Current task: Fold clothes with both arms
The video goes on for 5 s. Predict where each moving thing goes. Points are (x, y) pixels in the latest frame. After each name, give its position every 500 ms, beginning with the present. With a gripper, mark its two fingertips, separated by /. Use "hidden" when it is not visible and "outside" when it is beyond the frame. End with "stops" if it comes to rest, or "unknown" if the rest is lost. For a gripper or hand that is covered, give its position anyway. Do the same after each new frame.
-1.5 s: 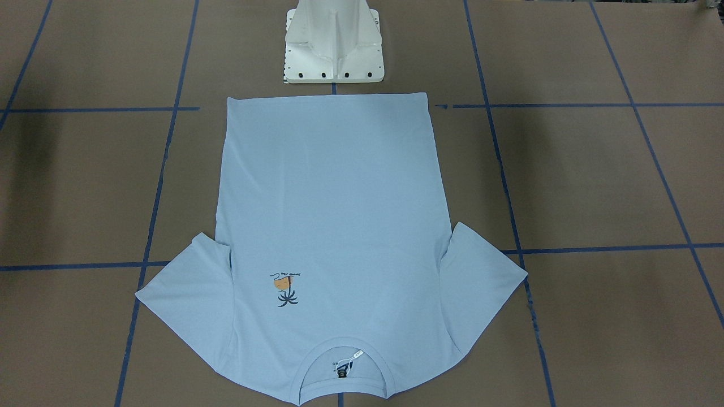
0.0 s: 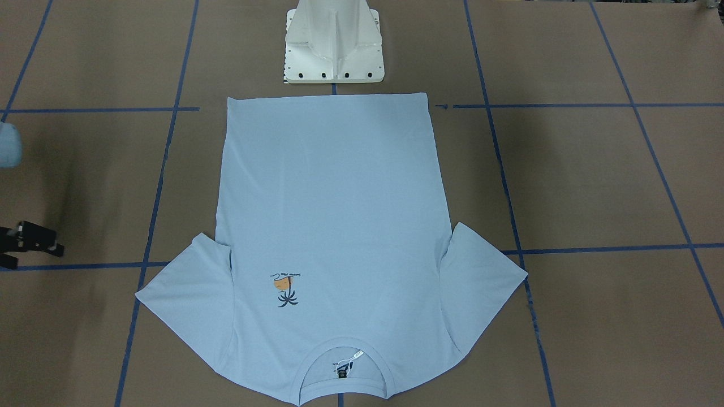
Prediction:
robot's left gripper: outside outside outside outside outside outside outside outside outside outside/(715, 160) outside/(714, 160)
robot's right gripper: (65, 255)/(22, 267) (137, 285)/(93, 297) (164, 289)/(122, 296) (163, 298)/(135, 300) (155, 300)/(134, 301) (150, 303)/(129, 303) (147, 302)/(126, 302) (141, 301)/(138, 301) (166, 296)/(166, 296) (251, 297)/(251, 297) (268, 313)/(268, 313)

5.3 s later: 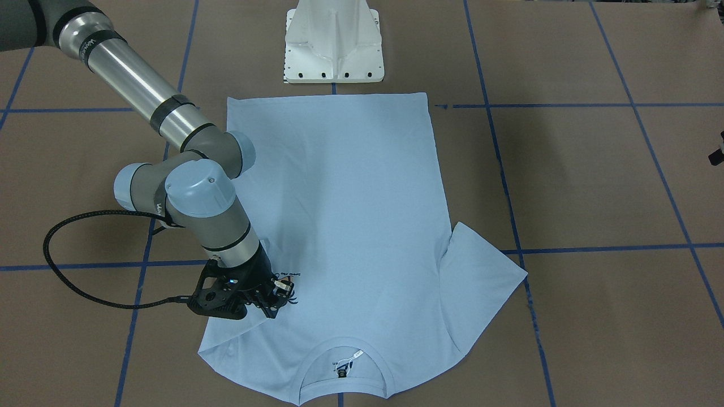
robot's left gripper: outside/(710, 164) (678, 209)/(642, 203) (583, 260)/(547, 260) (551, 273)/(520, 271) (531, 270)/(502, 268) (528, 271)/(503, 269) (518, 275)/(510, 274) (501, 278)/(500, 278) (432, 269)/(431, 269) (420, 277)/(419, 277) (411, 251)/(382, 247)
robot's right gripper: (276, 315)/(274, 315) (307, 301)/(275, 300) (287, 267)/(246, 269) (270, 260)/(231, 263) (269, 260)/(230, 264) (270, 260)/(230, 264) (270, 260)/(230, 264) (265, 261)/(226, 264) (253, 262)/(215, 265) (252, 263)/(214, 266) (267, 244)/(230, 248)

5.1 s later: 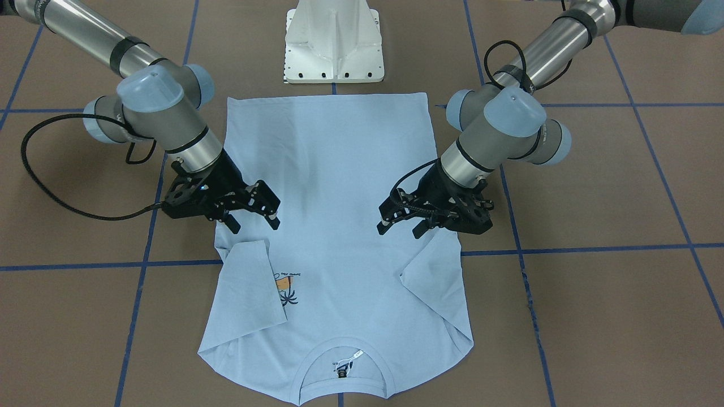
robot's left gripper: (413, 238)/(380, 233) (421, 198)/(390, 191) (431, 183)/(400, 175) (437, 182)/(407, 175) (437, 182)/(407, 176) (437, 182)/(408, 176) (439, 182)/(409, 177) (439, 183)/(410, 178) (440, 183)/(410, 178) (439, 183)/(410, 178) (419, 160)/(389, 157)
robot's right gripper: (276, 229)/(239, 233) (303, 156)/(268, 156) (279, 109)/(248, 104) (264, 108)/(237, 101) (253, 107)/(228, 100) (245, 106)/(225, 100) (233, 107)/(229, 105) (234, 106)/(226, 104) (239, 107)/(221, 101) (231, 104)/(231, 103) (234, 99)/(234, 99)

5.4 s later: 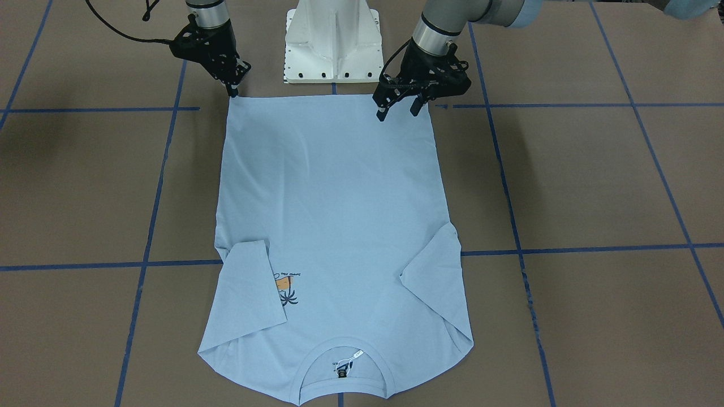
light blue T-shirt: (335, 256) (335, 256) (335, 256) (335, 256) (335, 256) (335, 256) (335, 256) (339, 235) (342, 222) (344, 239) (347, 257)
robot's left gripper: (411, 118)/(380, 121) (426, 91)/(400, 102) (430, 82)/(405, 95) (431, 85)/(409, 97) (430, 89)/(412, 99) (426, 93)/(416, 98) (419, 93)/(419, 93) (421, 67)/(421, 67) (420, 42)/(420, 42) (431, 86)/(430, 86) (459, 157)/(459, 157)
robot's right gripper: (234, 98)/(234, 98) (235, 98)/(235, 98) (235, 98)/(235, 98) (234, 99)/(233, 99) (233, 99)/(233, 99) (233, 100)/(233, 99) (234, 99)/(234, 99) (233, 87)/(232, 87) (227, 69)/(227, 69) (232, 113)/(231, 113) (217, 206)/(217, 206)

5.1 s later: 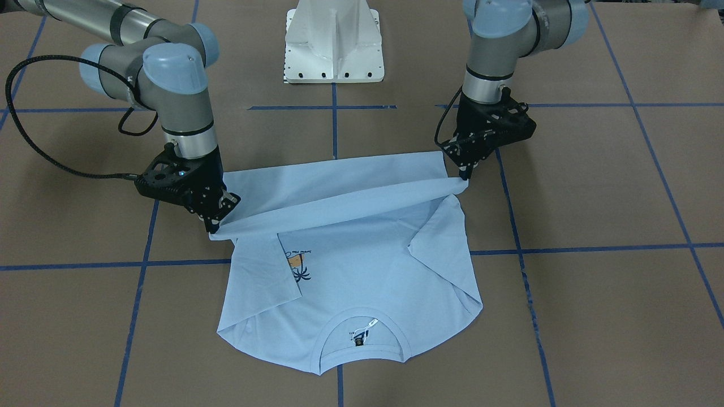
light blue T-shirt: (347, 261) (350, 267) (352, 272) stops
robot's left gripper: (463, 176)/(463, 176) (479, 238)/(478, 239) (483, 268)/(483, 268) (486, 289)/(485, 289) (490, 297)/(490, 297) (492, 296)/(480, 301) (482, 287)/(462, 292) (465, 274)/(451, 275) (475, 265)/(441, 265) (478, 264)/(445, 265) (483, 263)/(450, 265)
robot's right gripper: (215, 228)/(214, 228) (225, 287)/(225, 287) (227, 316)/(226, 316) (228, 320)/(227, 319) (229, 323)/(228, 322) (243, 324)/(231, 320) (261, 256)/(238, 251) (250, 211)/(227, 204) (237, 212)/(215, 203) (236, 214)/(218, 207) (237, 213)/(229, 210)

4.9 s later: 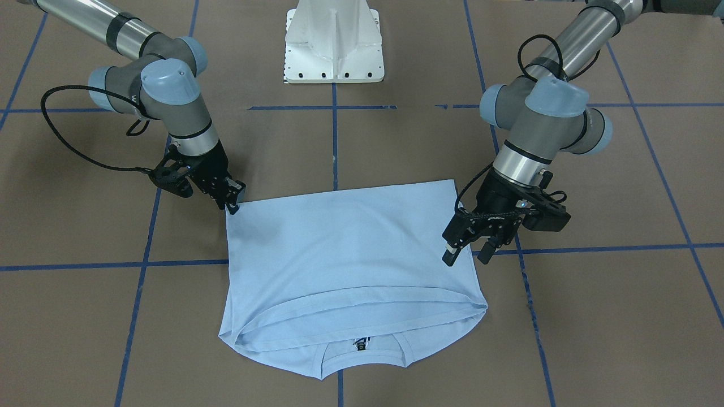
light blue T-shirt: (353, 276) (350, 273) (335, 244) (312, 199) (291, 158) (291, 158) (291, 158) (292, 159) (294, 160) stops
robot's left gripper: (481, 263)/(449, 265) (483, 262)/(451, 263) (479, 250)/(446, 249) (458, 210)/(428, 207) (434, 147)/(405, 148) (419, 127)/(390, 135) (413, 133)/(387, 142) (413, 139)/(391, 147) (413, 143)/(394, 150) (408, 147)/(401, 150) (427, 173)/(426, 173)
robot's right gripper: (237, 213)/(228, 209) (234, 208)/(233, 207) (232, 125)/(231, 124) (238, 47)/(236, 46) (244, 61)/(222, 54) (244, 121)/(214, 111) (245, 159)/(211, 149) (256, 176)/(224, 167) stops

